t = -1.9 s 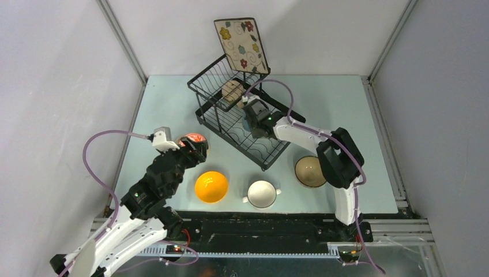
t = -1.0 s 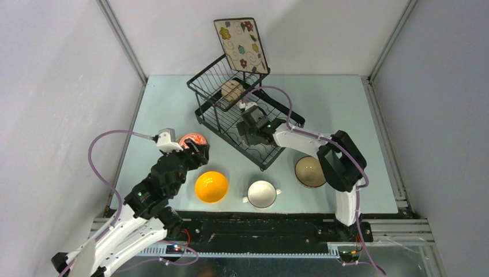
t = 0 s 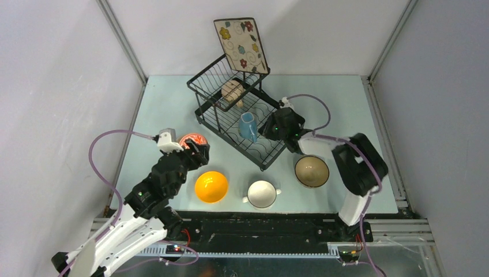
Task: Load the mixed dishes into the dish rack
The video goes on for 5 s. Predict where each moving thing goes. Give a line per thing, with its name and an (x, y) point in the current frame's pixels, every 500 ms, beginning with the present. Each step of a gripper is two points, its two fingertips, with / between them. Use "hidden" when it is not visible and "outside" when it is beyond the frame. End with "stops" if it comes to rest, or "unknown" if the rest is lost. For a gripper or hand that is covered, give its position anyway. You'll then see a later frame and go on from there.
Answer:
blue mug: (248, 127) (230, 115) (228, 114) (215, 107) stops
white two-handled bowl: (261, 194) (261, 194) (261, 194) (261, 194) (261, 194) (261, 194) (261, 194) (261, 195) (258, 192) (249, 182) (237, 165)
robot's left gripper: (192, 148)/(207, 144) (191, 150)/(206, 146) (191, 150)/(206, 146) (190, 150)/(206, 146) (205, 155)/(220, 153) (232, 173)/(245, 177) (248, 180)/(259, 187) (253, 186)/(260, 191) (252, 186)/(252, 186) (244, 174)/(244, 174) (225, 153)/(225, 153)
robot's right gripper: (259, 130)/(261, 131) (231, 121)/(232, 121) (241, 119)/(241, 119) (223, 111)/(223, 111) (254, 121)/(255, 121) (279, 154)/(282, 154) (286, 163)/(292, 163) (288, 163)/(294, 163) (293, 160)/(299, 160) (289, 163)/(294, 163) (283, 158)/(288, 158)

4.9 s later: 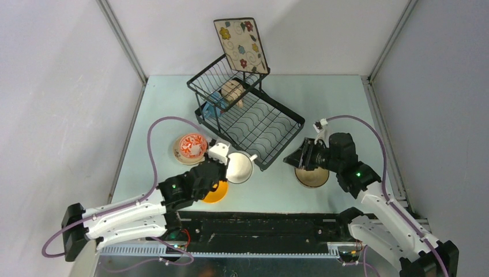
white two-handled bowl: (238, 168) (232, 156) (237, 149) (244, 149) (249, 148) (252, 145) (261, 126) (265, 126) (255, 129) (242, 129) (240, 130)
robot's left gripper: (229, 157)/(229, 157) (221, 145)/(221, 145) (226, 137)/(226, 137) (237, 138)/(237, 138) (243, 133)/(243, 133) (246, 132)/(246, 132) (244, 129)/(256, 145) (228, 131)/(247, 149) (208, 147)/(228, 150) (199, 155)/(218, 155) (200, 161)/(219, 159)
robot's right gripper: (284, 159)/(289, 159) (280, 160)/(285, 160) (275, 163)/(281, 163) (263, 160)/(264, 164) (259, 157)/(260, 163) (258, 160)/(258, 161) (264, 148)/(264, 149) (272, 141)/(273, 142) (262, 138)/(263, 138) (243, 142)/(246, 141) (241, 145)/(255, 139)

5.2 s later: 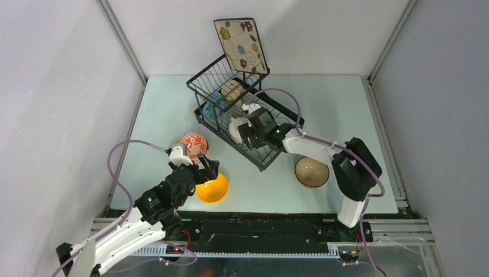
orange bowl: (212, 187) (212, 187) (212, 187) (216, 186) (220, 186) (224, 185) (222, 178) (226, 161) (237, 148) (242, 145) (244, 145)
robot's left gripper: (198, 165)/(217, 161) (195, 174)/(211, 167) (198, 176)/(216, 170) (192, 177)/(211, 171) (197, 186)/(213, 181) (211, 188)/(212, 188) (211, 177)/(211, 177) (218, 158)/(218, 158) (231, 148)/(231, 148) (235, 145)/(235, 145) (240, 146)/(240, 146)
robot's right gripper: (245, 145)/(258, 139) (264, 133)/(271, 134) (244, 134)/(250, 135) (252, 129)/(260, 130) (265, 140)/(273, 140) (271, 140)/(279, 140) (270, 148)/(286, 146) (262, 160)/(273, 154) (259, 158)/(267, 152) (249, 156)/(256, 151) (248, 151)/(254, 148)

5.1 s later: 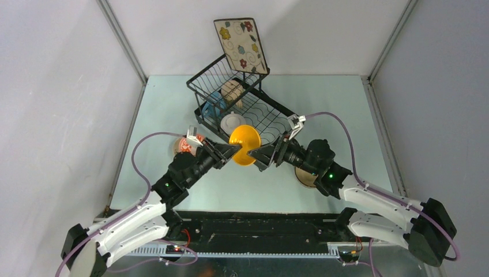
orange bowl: (245, 145) (270, 126) (267, 117) (263, 108) (259, 99) stops
robot's left gripper: (239, 147)/(240, 145) (229, 152)/(238, 146) (214, 154)/(225, 148) (207, 153)/(220, 149) (195, 155)/(210, 150) (189, 154)/(203, 148) (190, 154)/(204, 149) (193, 155)/(209, 150) (203, 159)/(221, 158) (209, 162)/(227, 165) (216, 165)/(233, 171)
robot's right gripper: (248, 151)/(254, 148) (268, 133)/(279, 129) (269, 117)/(279, 108) (268, 115)/(275, 104) (262, 110)/(267, 99) (261, 115)/(269, 99) (264, 110)/(275, 94) (270, 107)/(289, 97) (302, 138)/(323, 141) (321, 158)/(339, 168) (318, 167)/(332, 177)

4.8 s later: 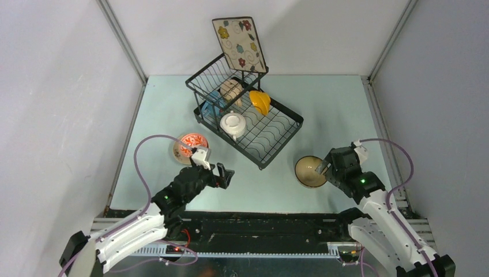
brown bowl: (312, 171) (312, 171) (314, 168) (303, 159) (288, 156) (275, 156) (269, 153) (267, 151) (264, 149) (268, 140) (281, 122)
robot's left gripper: (215, 165)/(233, 170) (217, 166)/(235, 172) (218, 165)/(235, 171) (236, 156)/(250, 163) (252, 142)/(270, 148) (262, 151)/(264, 151) (254, 157)/(254, 157) (260, 148)/(260, 148) (260, 148)/(260, 148) (246, 138)/(257, 139) (226, 138)/(240, 141)
robot's right gripper: (319, 168)/(334, 179) (318, 170)/(327, 178) (325, 179)/(325, 179) (325, 163)/(325, 163) (306, 155)/(306, 155) (293, 151)/(293, 151) (280, 142)/(302, 141) (271, 152)/(284, 149) (268, 153)/(277, 151) (269, 143)/(281, 141) (278, 123)/(291, 119)

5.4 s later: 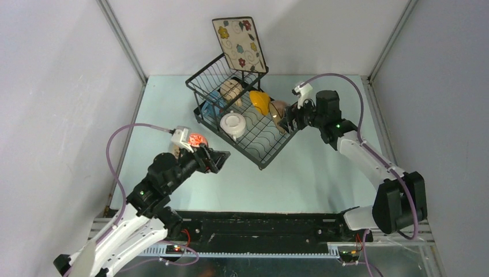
red and white patterned bowl: (193, 145) (193, 145) (193, 145) (193, 145) (193, 145) (193, 145) (193, 145) (193, 146) (193, 148) (205, 143) (215, 138)
robot's left gripper: (213, 149)/(229, 151) (205, 153)/(222, 154) (206, 155)/(224, 155) (208, 156)/(226, 155) (206, 154)/(225, 152) (184, 152)/(199, 139) (178, 160)/(188, 145) (180, 161)/(188, 150) (184, 158)/(184, 158) (183, 151)/(183, 151) (212, 145)/(212, 145)
robot's right gripper: (279, 122)/(291, 113) (280, 122)/(288, 108) (282, 124)/(289, 111) (280, 121)/(289, 103) (280, 113)/(292, 96) (275, 108)/(292, 94) (280, 127)/(299, 118) (282, 128)/(302, 120) (283, 127)/(303, 119) (275, 132)/(294, 122) (247, 146)/(260, 137)

